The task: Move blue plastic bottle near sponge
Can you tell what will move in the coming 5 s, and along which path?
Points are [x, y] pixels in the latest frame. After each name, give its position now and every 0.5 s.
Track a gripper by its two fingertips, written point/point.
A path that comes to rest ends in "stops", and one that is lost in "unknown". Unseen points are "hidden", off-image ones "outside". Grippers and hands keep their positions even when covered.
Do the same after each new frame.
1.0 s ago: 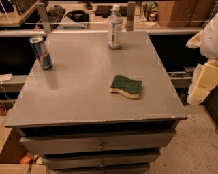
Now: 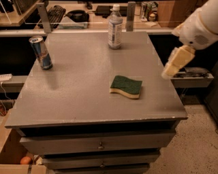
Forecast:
clear plastic bottle with blue label: [115, 28] [115, 28] [115, 28] [115, 28] [115, 28] [115, 28] [115, 27] [115, 26] [111, 22] [116, 22] [121, 22]
robot gripper with yellow fingers: [165, 76]/[173, 33] [147, 58]/[160, 21] [139, 51]/[154, 18] [131, 48]/[148, 18] [120, 41]/[135, 19] [114, 36]/[125, 19] [112, 33]/[120, 21] [110, 30]/[114, 22] [106, 27]/[110, 21] [110, 28]/[114, 21] [114, 28]/[118, 21]

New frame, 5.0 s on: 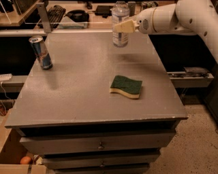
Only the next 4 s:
clear plastic bottle with blue label: [121, 22] [119, 26] [124, 33] [129, 40] [131, 49] [133, 55] [132, 59] stops
robot gripper with yellow fingers: [114, 28]/[118, 21] [114, 32]/[118, 25] [119, 40]/[123, 31] [124, 48]/[128, 38] [127, 57]/[131, 47] [129, 64]/[133, 54] [130, 69]/[134, 58] [138, 71]/[143, 51] [146, 72]/[153, 45]

